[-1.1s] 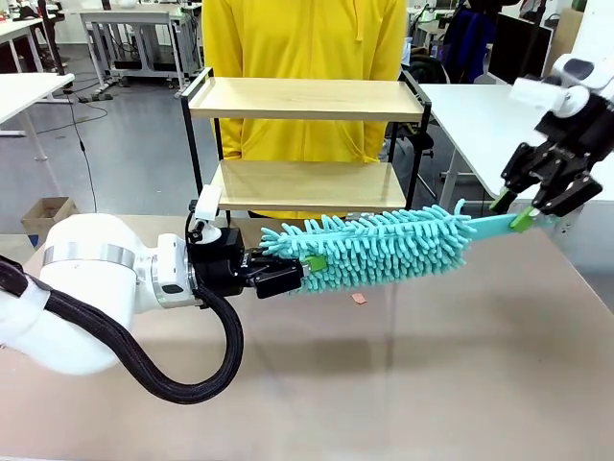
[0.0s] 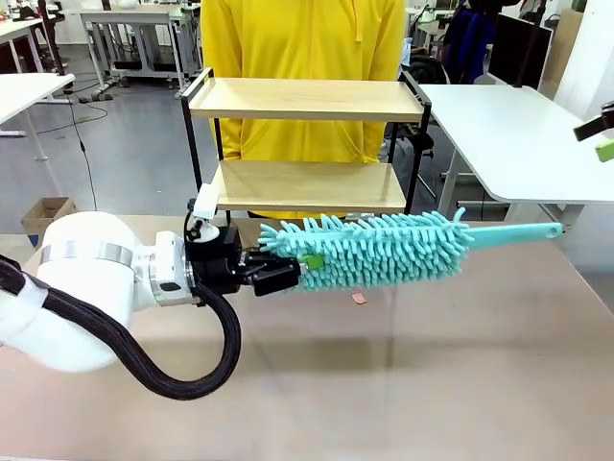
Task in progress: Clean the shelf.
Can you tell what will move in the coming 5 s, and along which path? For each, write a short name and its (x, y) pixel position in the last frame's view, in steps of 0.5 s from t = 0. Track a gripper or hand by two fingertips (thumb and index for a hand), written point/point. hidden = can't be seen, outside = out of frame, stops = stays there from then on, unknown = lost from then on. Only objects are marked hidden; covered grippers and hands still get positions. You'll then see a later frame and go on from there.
turquoise microfiber duster: (389, 249) (289, 106) (110, 8) (38, 14) (52, 64) (58, 103) (60, 116) stops
human hand: outside outside outside outside outside outside outside outside (113, 138)/(135, 161) (87, 85)/(120, 115) (87, 85)/(121, 115)
robot's left gripper: (327, 258)/(325, 252) (245, 135)/(244, 132) outside outside outside (27, 117)/(18, 118) (32, 125)/(24, 126) (31, 127)/(22, 128) (31, 127)/(22, 128) (31, 127)/(22, 128) (41, 127)/(6, 130)

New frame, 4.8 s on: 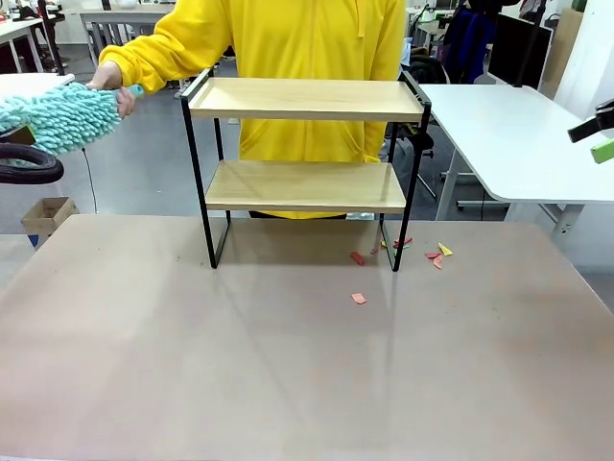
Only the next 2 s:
turquoise microfiber duster: (59, 117) (62, 117) (68, 122) (77, 125) (85, 128)
human hand: (85, 87)/(119, 115) (90, 84)/(124, 114) (97, 84)/(130, 115) (108, 86)/(139, 117) (120, 89)/(149, 119)
robot's left gripper: (31, 127)/(22, 128) (33, 121)/(11, 124) outside outside outside

